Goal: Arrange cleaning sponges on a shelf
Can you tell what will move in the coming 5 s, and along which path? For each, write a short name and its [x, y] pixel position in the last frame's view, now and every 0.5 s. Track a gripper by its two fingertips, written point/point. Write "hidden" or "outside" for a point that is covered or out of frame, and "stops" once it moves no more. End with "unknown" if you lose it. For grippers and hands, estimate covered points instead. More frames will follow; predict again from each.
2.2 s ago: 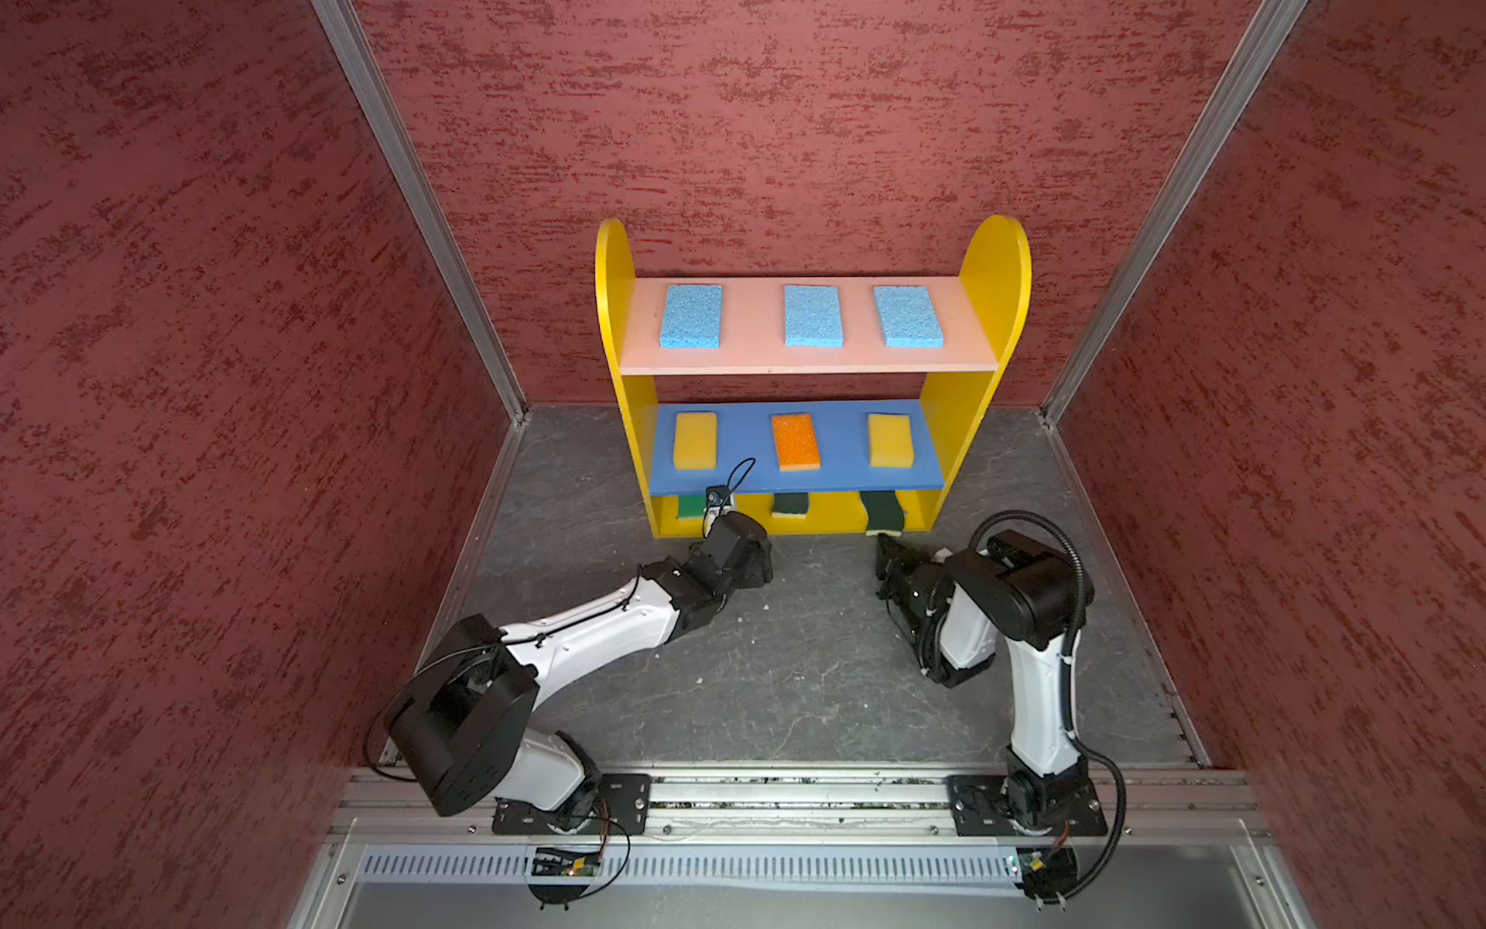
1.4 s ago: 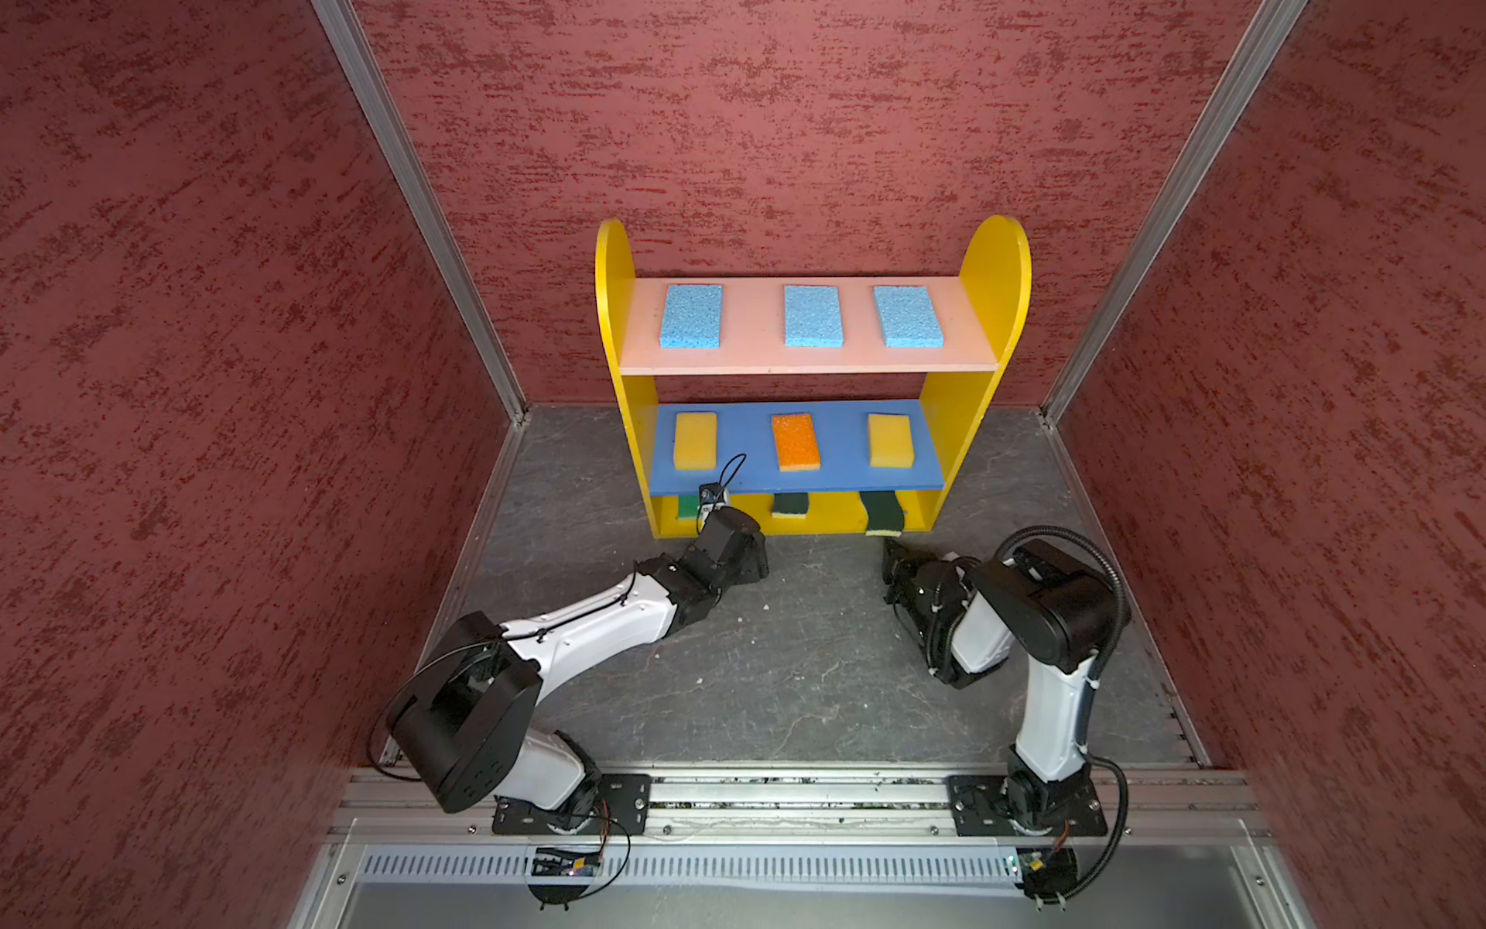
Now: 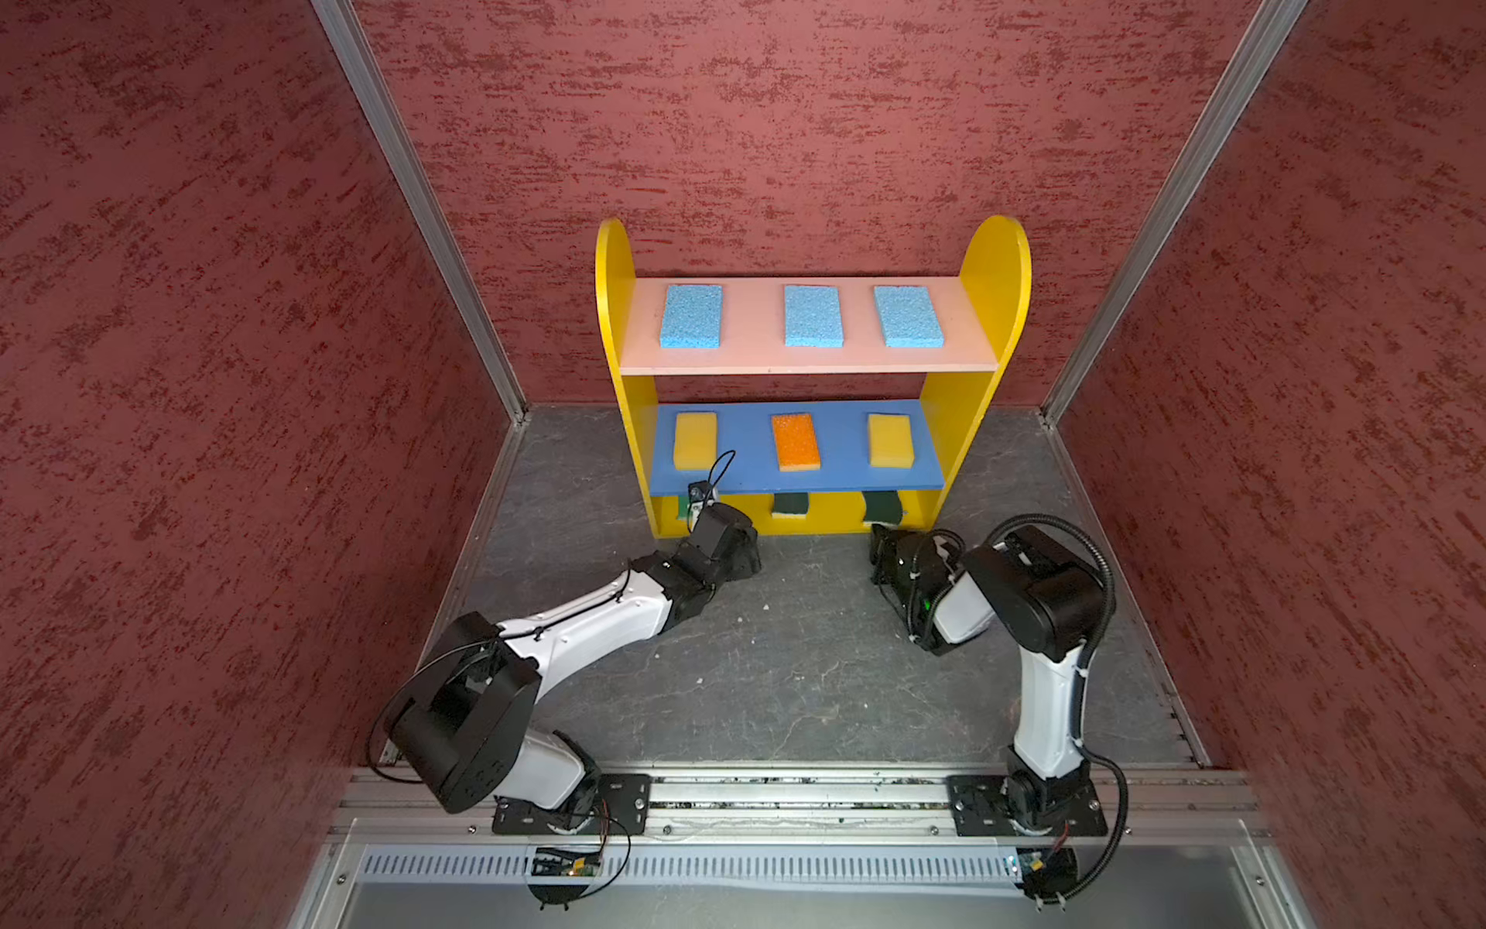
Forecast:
robot's left gripper: [710, 547]/[750, 540] [707, 550]/[747, 542] [710, 558]/[749, 550] [717, 564]/[755, 556] [718, 568]/[756, 560] [718, 569]/[756, 560] [705, 561]/[746, 553] [676, 548]/[719, 543] [599, 514]/[648, 500] [521, 552]/[580, 520] [515, 587]/[570, 555]
robot's right gripper: [879, 525]/[879, 526] [878, 523]/[878, 523] [880, 521]/[880, 522] [882, 517]/[881, 518] [882, 515]/[882, 516] [886, 523]/[885, 524] [897, 533]/[897, 533] [941, 543]/[941, 544] [979, 511]/[996, 524] [1002, 470]/[1053, 500] [1025, 491]/[1077, 521]

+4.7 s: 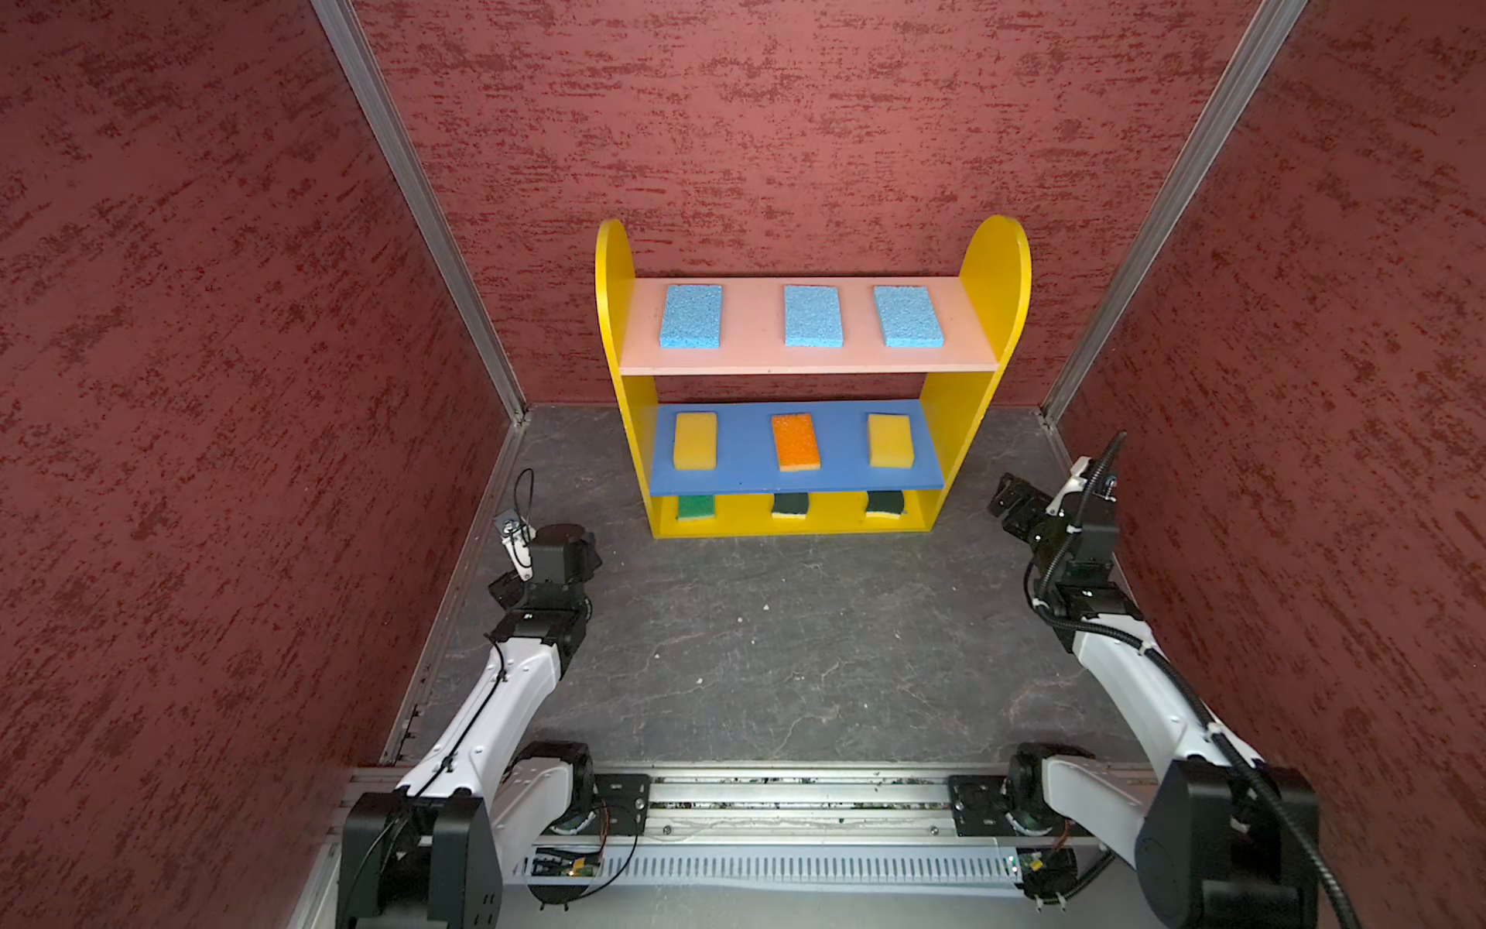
robot's left gripper: [511, 574]/[566, 539] [519, 569]/[573, 539] [535, 546]/[590, 523] [551, 524]/[605, 507] [563, 511]/[618, 500] [569, 522]/[624, 513] stops
robot's right gripper: [1008, 476]/[1058, 505] [1029, 499]/[1082, 529] [1022, 513]/[1074, 543] [1017, 508]/[1069, 534] [996, 510]/[1050, 526] [980, 520]/[1034, 530] stops

